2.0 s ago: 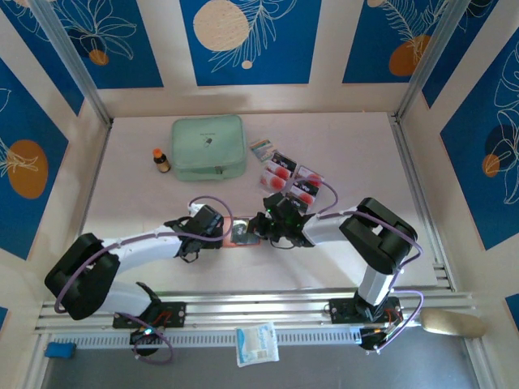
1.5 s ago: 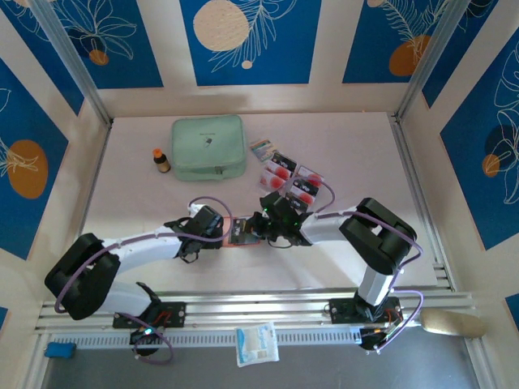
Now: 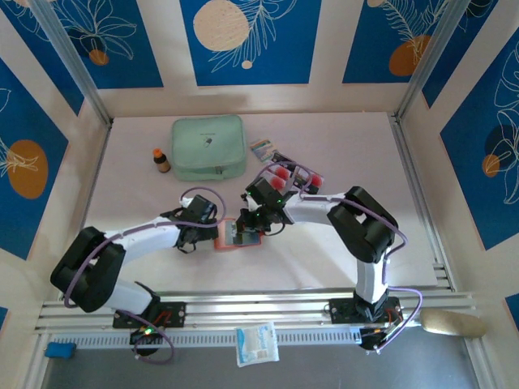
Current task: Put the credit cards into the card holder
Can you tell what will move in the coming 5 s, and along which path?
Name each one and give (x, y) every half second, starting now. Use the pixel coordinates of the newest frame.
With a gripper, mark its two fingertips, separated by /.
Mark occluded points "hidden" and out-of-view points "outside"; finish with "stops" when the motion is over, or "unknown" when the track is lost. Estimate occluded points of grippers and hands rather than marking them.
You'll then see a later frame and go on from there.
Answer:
black credit card: (235, 233) (230, 233) (229, 233) (228, 233) (225, 233) (225, 233) (227, 233) (230, 233) stops
robot's left gripper: (184, 232)/(209, 229) (185, 232)/(210, 229) (183, 231)/(208, 227) (182, 235)/(207, 231) (182, 235)/(207, 231) (182, 234)/(207, 231) (178, 227)/(204, 223) (179, 220)/(206, 215) (190, 215)/(216, 211) (214, 216)/(240, 214) (223, 224)/(248, 224)
robot's right gripper: (239, 230)/(239, 230) (231, 231)/(232, 231) (234, 226)/(235, 226) (236, 230)/(236, 230) (230, 231)/(231, 231) (232, 226)/(232, 226) (250, 222)/(260, 222) (258, 225)/(264, 225) (274, 229)/(277, 229) (270, 219)/(271, 219) (262, 222)/(263, 222)

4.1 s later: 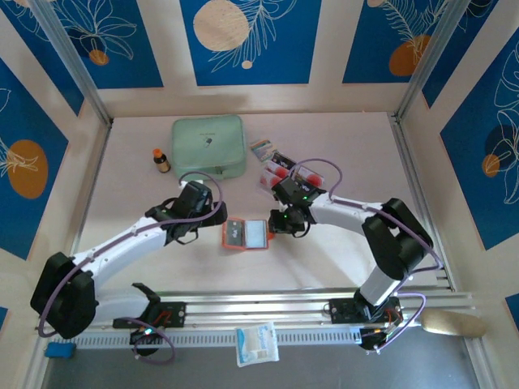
robot's left gripper: (194, 215)/(220, 211) (218, 218)/(243, 217) (223, 225)/(248, 225) (220, 229)/(245, 230) (218, 230)/(243, 232) (219, 228)/(245, 230) (218, 231)/(240, 232) (218, 231)/(239, 232) (218, 231)/(238, 232) (216, 230)/(238, 231) (203, 226)/(227, 225)
robot's right gripper: (274, 229)/(280, 229) (267, 219)/(267, 219) (261, 223)/(262, 223) (257, 225)/(257, 225) (254, 224)/(255, 225) (254, 224)/(254, 225) (254, 221)/(255, 222) (251, 226)/(259, 228) (250, 225)/(257, 227) (245, 221)/(254, 224) (230, 216)/(241, 219)

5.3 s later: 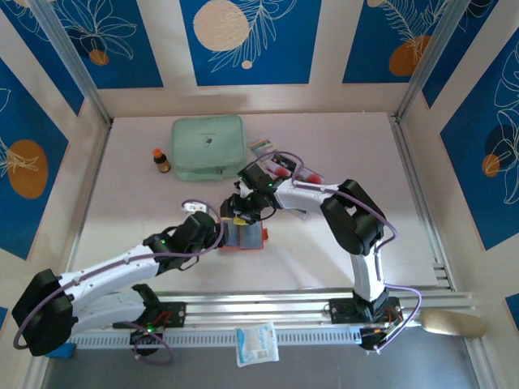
robot's right gripper: (223, 217)/(235, 221) (223, 219)/(235, 223) (238, 216)/(251, 218) (261, 229)/(273, 229) (274, 229)/(275, 229) (276, 221)/(286, 221) (293, 194)/(301, 192) (295, 196)/(302, 194) (297, 197)/(298, 197) stops

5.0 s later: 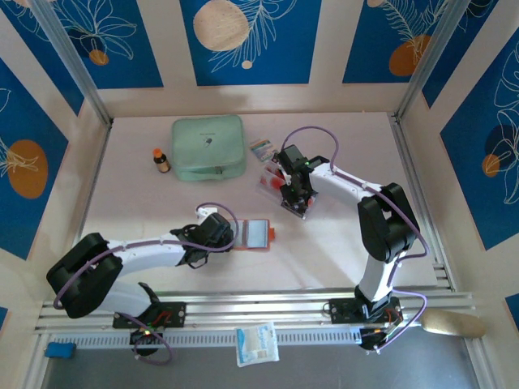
black credit card: (294, 207) (290, 209) (288, 210) (288, 210) (288, 210) (287, 210) (281, 204) (276, 200) (260, 212) (250, 227) (250, 226)
robot's left gripper: (202, 236)/(226, 236) (202, 236)/(226, 236) (202, 236)/(226, 236) (202, 236)/(226, 236) (202, 236)/(227, 235) (202, 236)/(227, 235) (202, 235)/(227, 235) (207, 225)/(232, 225) (206, 224)/(231, 227) (200, 231)/(225, 234) (198, 234)/(223, 237)
robot's right gripper: (294, 199)/(299, 197) (293, 200)/(295, 199) (286, 204)/(290, 202) (285, 204)/(290, 202) (290, 204)/(295, 201) (290, 206)/(295, 203) (289, 205)/(290, 204) (283, 196)/(283, 196) (264, 217)/(265, 217) (255, 226)/(256, 226) (255, 224)/(255, 224)

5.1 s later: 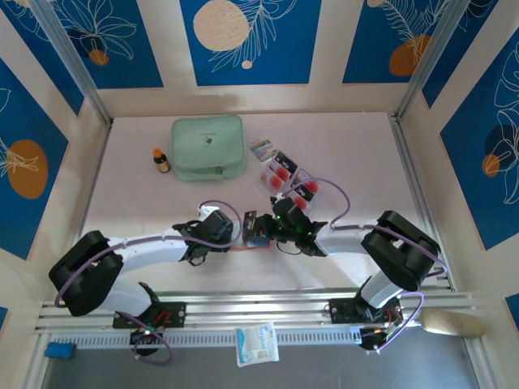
black credit card: (250, 225) (250, 228) (249, 229) (248, 230) (248, 232) (247, 233) (243, 233) (242, 233) (240, 234) stops
robot's right gripper: (255, 224)/(255, 224) (256, 227)/(256, 227) (255, 228)/(255, 228) (253, 229)/(253, 229) (253, 232)/(254, 232) (254, 234)/(254, 234) (249, 234)/(250, 234) (253, 231)/(259, 233) (251, 229)/(252, 229) (242, 233)/(242, 233) (243, 227)/(243, 227)

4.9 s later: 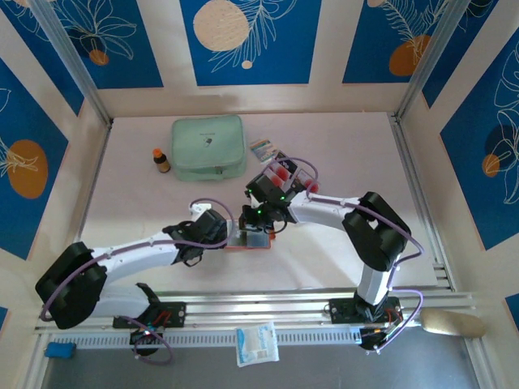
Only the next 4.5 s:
robot's left gripper: (193, 232)/(219, 232) (191, 237)/(217, 236) (192, 237)/(217, 237) (192, 237)/(217, 237) (192, 226)/(218, 225) (203, 217)/(228, 216) (217, 226)/(241, 227) (219, 227)/(243, 228) (215, 233)/(239, 236) (218, 227)/(242, 229)
robot's right gripper: (243, 227)/(243, 227) (247, 231)/(247, 231) (245, 235)/(246, 235) (242, 235)/(243, 235) (243, 232)/(243, 232) (259, 218)/(259, 219) (261, 223)/(261, 223) (256, 227)/(256, 227) (254, 227)/(255, 227) (257, 221)/(257, 221)

